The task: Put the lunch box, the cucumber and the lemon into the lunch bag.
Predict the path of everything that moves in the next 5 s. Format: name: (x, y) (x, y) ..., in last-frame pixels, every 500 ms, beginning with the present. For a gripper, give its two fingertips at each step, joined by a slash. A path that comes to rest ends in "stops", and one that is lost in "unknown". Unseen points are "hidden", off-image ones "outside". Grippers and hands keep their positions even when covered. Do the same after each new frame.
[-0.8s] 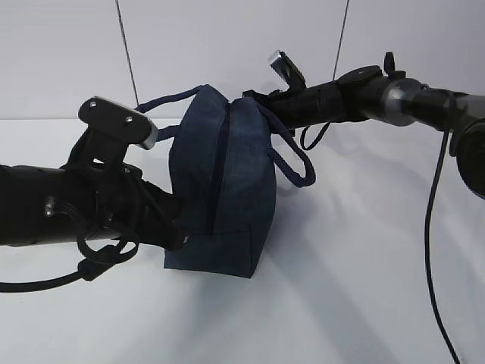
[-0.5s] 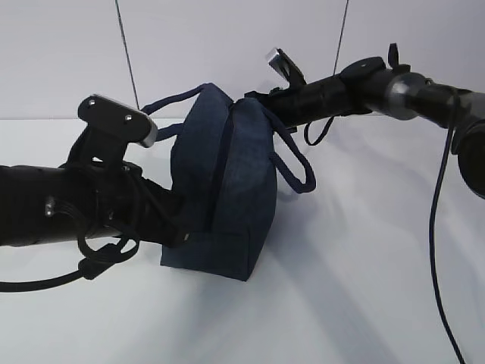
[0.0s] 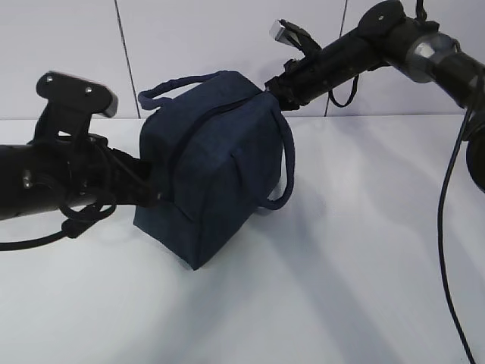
navy lunch bag: (210, 166) (185, 148) (181, 149) (180, 150) (179, 151) (177, 152) (173, 152) (168, 152) stops
robot's left gripper: (150, 169)/(150, 169) (117, 133)/(117, 133) (108, 121)/(118, 123) (118, 90)/(153, 116) (165, 100)/(194, 135) (203, 142)/(219, 178) (209, 168)/(209, 170) (183, 151)/(183, 153) (182, 149)/(183, 152) (176, 100)/(188, 117) (92, 75)/(112, 83)
robot's right gripper: (254, 114)/(254, 114) (251, 112)/(251, 112) (257, 114)/(257, 114) (255, 113)/(255, 113) (255, 113)/(255, 113) (254, 113)/(254, 113) (254, 113)/(254, 113) (253, 112)/(253, 112) (243, 105)/(255, 111) (261, 66)/(276, 67) (288, 39)/(305, 37)

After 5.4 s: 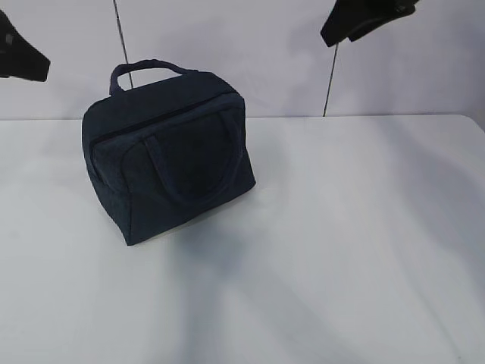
robot's left gripper: (16, 70)/(46, 73) outside/(6, 85) outside outside outside stops
robot's right gripper: (324, 40)/(344, 36) (391, 100)/(414, 91) (470, 169)/outside outside outside outside stops

